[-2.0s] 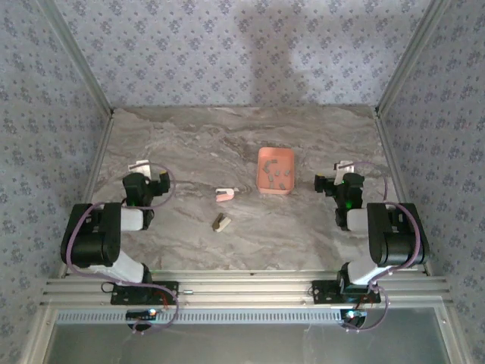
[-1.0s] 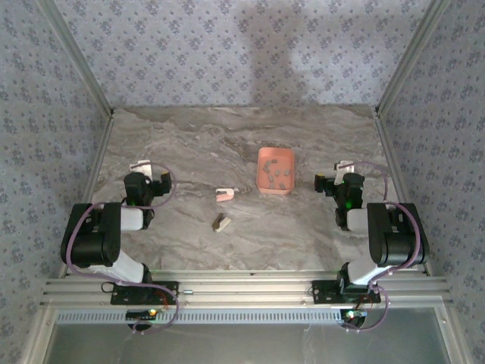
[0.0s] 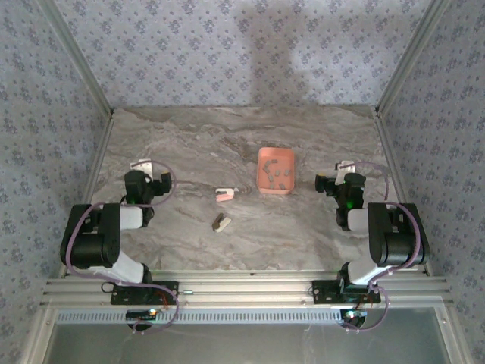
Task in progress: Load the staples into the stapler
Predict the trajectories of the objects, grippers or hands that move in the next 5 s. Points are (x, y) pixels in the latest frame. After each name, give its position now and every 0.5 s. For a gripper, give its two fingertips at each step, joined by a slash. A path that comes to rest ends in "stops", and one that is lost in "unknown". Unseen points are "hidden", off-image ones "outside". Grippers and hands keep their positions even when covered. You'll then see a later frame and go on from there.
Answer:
beige stapler: (221, 222) (221, 222) (221, 222) (221, 222) hidden (221, 222) (221, 222) (221, 222) hidden hidden (230, 201)
robot's left gripper: (139, 175)/(164, 173) (169, 153)/(189, 156) (200, 197)/(217, 203) (208, 217)/(223, 225) (213, 218)/(227, 225) (216, 218)/(228, 224) (218, 217)/(229, 223) (218, 219)/(227, 223) (219, 214)/(226, 217) (218, 205)/(225, 205) (226, 197)/(232, 196)
robot's right gripper: (322, 174)/(348, 175) (304, 157)/(331, 154) (259, 197)/(283, 187) (259, 207)/(283, 197) (260, 207)/(284, 198) (260, 207)/(284, 198) (260, 207)/(284, 198) (261, 208)/(285, 198) (262, 208)/(286, 199) (264, 205)/(286, 198) (258, 206)/(275, 200)

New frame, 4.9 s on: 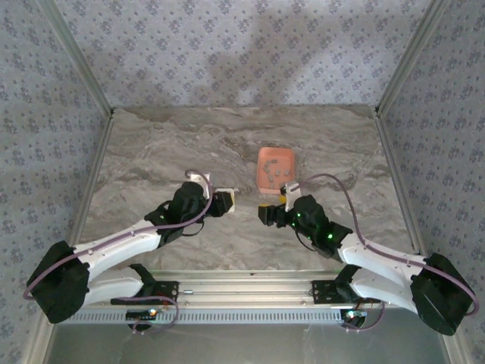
beige stapler: (230, 202) (230, 200) (230, 199) (230, 197) (230, 197) (233, 196) (241, 194) (251, 192) (262, 191) (264, 196) (258, 199)
robot's left gripper: (225, 198)/(231, 197) (226, 199)/(231, 196) (223, 200)/(227, 196) (223, 197)/(227, 193) (222, 195)/(227, 190) (219, 198)/(228, 189) (209, 199)/(222, 188) (202, 192)/(219, 189) (211, 193)/(227, 206) (220, 194)/(230, 211) (227, 197)/(233, 216)
robot's right gripper: (260, 205)/(279, 199) (243, 211)/(258, 204) (227, 211)/(241, 202) (226, 207)/(235, 201) (227, 204)/(232, 201) (230, 203)/(234, 200) (241, 201)/(245, 198) (255, 200)/(258, 197) (266, 200)/(269, 197) (268, 205)/(270, 200) (264, 207)/(265, 202)

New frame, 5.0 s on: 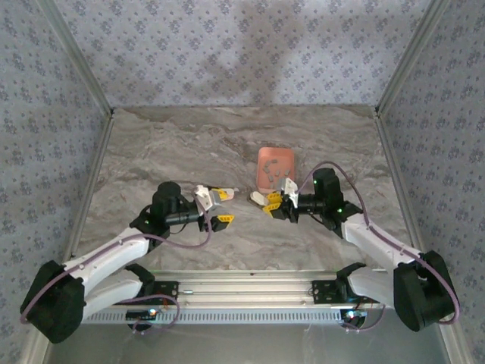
beige stapler: (258, 199) (255, 208) stops
robot's left gripper: (228, 197)/(234, 216) (241, 199)/(243, 218) (247, 206)/(247, 220) (247, 211)/(247, 217) (246, 209)/(246, 215) (245, 213)/(245, 218) (245, 211)/(245, 216) (247, 212)/(247, 217) (244, 209)/(244, 215) (244, 209)/(244, 215) (242, 205)/(242, 211)
robot's right gripper: (264, 207)/(265, 203) (262, 214)/(261, 209) (260, 216)/(259, 211) (260, 219)/(259, 214) (255, 219)/(256, 204) (248, 218)/(248, 206) (249, 214)/(249, 207) (260, 215)/(260, 208) (271, 220)/(277, 208) (248, 211)/(259, 196) (257, 199)/(269, 192)

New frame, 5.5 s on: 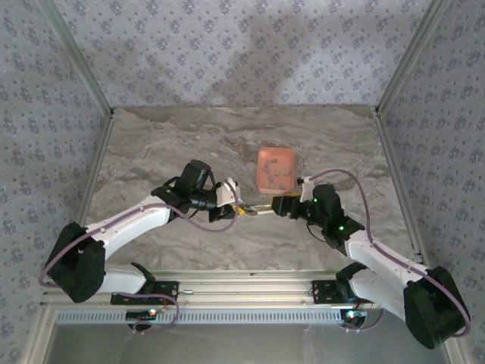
robot's left gripper: (242, 205)/(243, 211) (242, 201)/(243, 206) (240, 199)/(241, 204) (232, 186)/(242, 212) (228, 186)/(244, 206) (235, 194)/(247, 214) (245, 200)/(253, 217) (250, 207)/(253, 214) (251, 202)/(255, 206) (241, 208)/(248, 208) (236, 212)/(243, 211)
robot's right gripper: (272, 198)/(286, 197) (263, 195)/(270, 198) (264, 197)/(267, 199) (272, 197)/(275, 197) (270, 201)/(273, 201) (264, 203)/(267, 202) (259, 203)/(262, 203) (257, 201)/(259, 201) (261, 197)/(272, 197) (272, 197)/(284, 198) (272, 197)/(283, 199)

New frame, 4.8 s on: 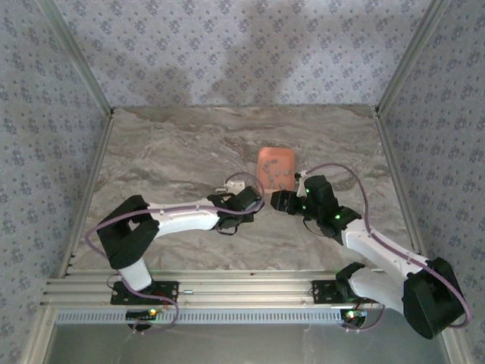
robot's left gripper: (238, 210)/(245, 209) (236, 213)/(242, 212) (237, 214)/(244, 213) (237, 215)/(247, 213) (239, 214)/(245, 214) (239, 214)/(248, 214) (240, 214)/(250, 214) (240, 215)/(248, 214) (237, 216)/(248, 214) (238, 218)/(250, 216) (225, 202)/(237, 199)

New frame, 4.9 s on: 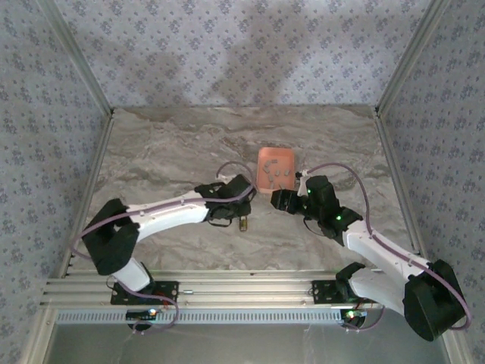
pink stapler: hidden (225, 194) (225, 194) (225, 194) (225, 194) (225, 195) (225, 192) (225, 187) (225, 184) hidden hidden
robot's left gripper: (232, 208)/(244, 206) (197, 204)/(208, 198) (170, 206)/(180, 197) (159, 210)/(167, 200) (161, 211)/(169, 201) (162, 211)/(170, 201) (164, 210)/(172, 200) (175, 201)/(182, 193) (192, 184)/(199, 178) (215, 182)/(222, 183) (223, 182)/(229, 184)
robot's right gripper: (272, 195)/(284, 197) (266, 190)/(279, 189) (235, 180)/(247, 172) (216, 182)/(227, 170) (221, 204)/(224, 186) (223, 207)/(224, 191) (225, 205)/(225, 194) (226, 203)/(226, 196) (225, 178)/(227, 171) (231, 189)/(234, 181) (229, 190)/(232, 182)

